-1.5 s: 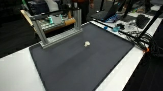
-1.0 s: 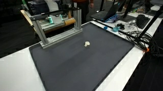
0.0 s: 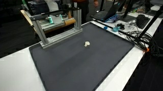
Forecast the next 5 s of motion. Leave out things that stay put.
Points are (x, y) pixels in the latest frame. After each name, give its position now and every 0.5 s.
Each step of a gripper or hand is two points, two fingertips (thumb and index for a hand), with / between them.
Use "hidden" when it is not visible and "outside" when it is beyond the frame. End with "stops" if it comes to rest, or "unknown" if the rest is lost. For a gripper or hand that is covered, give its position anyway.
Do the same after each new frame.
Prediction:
human hand: (94, 6)/(96, 7) (93, 6)/(94, 7) (91, 6)/(93, 7) stops
gripper: outside outside (64, 0)/(74, 0) (64, 2)/(73, 2) (64, 4)/(73, 4) (65, 5)/(73, 5) (66, 6)/(73, 5) (66, 6)/(73, 5) (66, 6)/(71, 5) stops

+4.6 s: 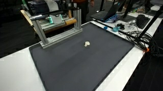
wooden roller with black grip: (70, 17) (71, 15) (71, 14) (73, 13) (82, 19) (83, 19) (87, 28) (89, 33) (88, 35) (88, 36) (88, 37)
human hand: (91, 5)/(92, 7) (90, 5)/(92, 6) (90, 5)/(91, 6) (91, 4)/(92, 6) (99, 9)/(100, 11) (98, 11)/(99, 12) (99, 9)/(100, 11) stops
gripper: (66, 6)/(71, 5) (66, 6)/(70, 5) (66, 2)/(71, 2) outside (79, 6)/(84, 6) (80, 6)/(85, 6) (85, 19)/(89, 18) (88, 25)/(92, 24) (88, 27)/(92, 26) (87, 29)/(91, 28) (88, 30)/(92, 28)

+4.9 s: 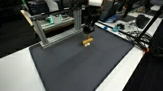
wooden roller with black grip: (88, 37) (88, 37) (87, 37) (87, 38) (89, 42) (90, 40) (90, 37) (89, 37) (88, 38) (87, 38) (87, 37)
gripper: (88, 29)/(92, 28) (88, 30)/(92, 29) (87, 30)/(91, 29) (87, 31)/(91, 29) (88, 35)/(93, 33) (89, 33)/(94, 31) (92, 27)/(96, 25) (89, 29)/(93, 28) (88, 31)/(92, 30) (87, 32)/(91, 30) (85, 32)/(90, 31)

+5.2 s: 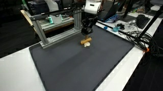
wooden roller with black grip: (86, 37) (87, 31) (87, 36) (87, 39) (89, 41) (90, 42) (91, 40) (90, 38) (89, 39) (87, 38) (87, 36)
gripper: (85, 31)/(90, 29) (87, 22)/(91, 21) (86, 30)/(90, 29) (87, 33)/(91, 32) (89, 35)/(94, 34) (90, 37)/(95, 36) (92, 30)/(96, 28) (89, 33)/(93, 31) (89, 33)/(93, 31) (87, 33)/(91, 32) (86, 33)/(90, 31)

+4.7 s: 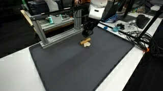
wooden roller with black grip: (86, 38) (87, 35) (87, 32) (87, 32) (88, 33) (88, 33) (88, 35) (88, 37) (88, 40) (88, 43) (89, 41)
gripper: (86, 33)/(91, 31) (86, 31)/(90, 30) (87, 25)/(91, 23) (90, 24)/(94, 22) (89, 23)/(94, 22) (87, 26)/(91, 25) (86, 29)/(91, 28) (85, 30)/(90, 30) (85, 32)/(91, 32) (87, 36)/(92, 35) (84, 31)/(89, 30)

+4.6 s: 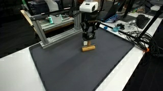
wooden roller with black grip: (89, 43) (89, 40) (89, 38) (89, 36) (88, 34) (86, 31) (86, 33) (87, 35) (88, 38) (89, 39) (92, 38)
gripper: (87, 36)/(92, 35) (86, 28)/(91, 27) (94, 21)/(97, 19) (90, 27)/(92, 25) (90, 26)/(90, 24) (89, 22)/(87, 20) (89, 24)/(88, 22) (91, 27)/(88, 24) (92, 32)/(89, 29) (93, 32)/(91, 29) (97, 32)/(94, 29)

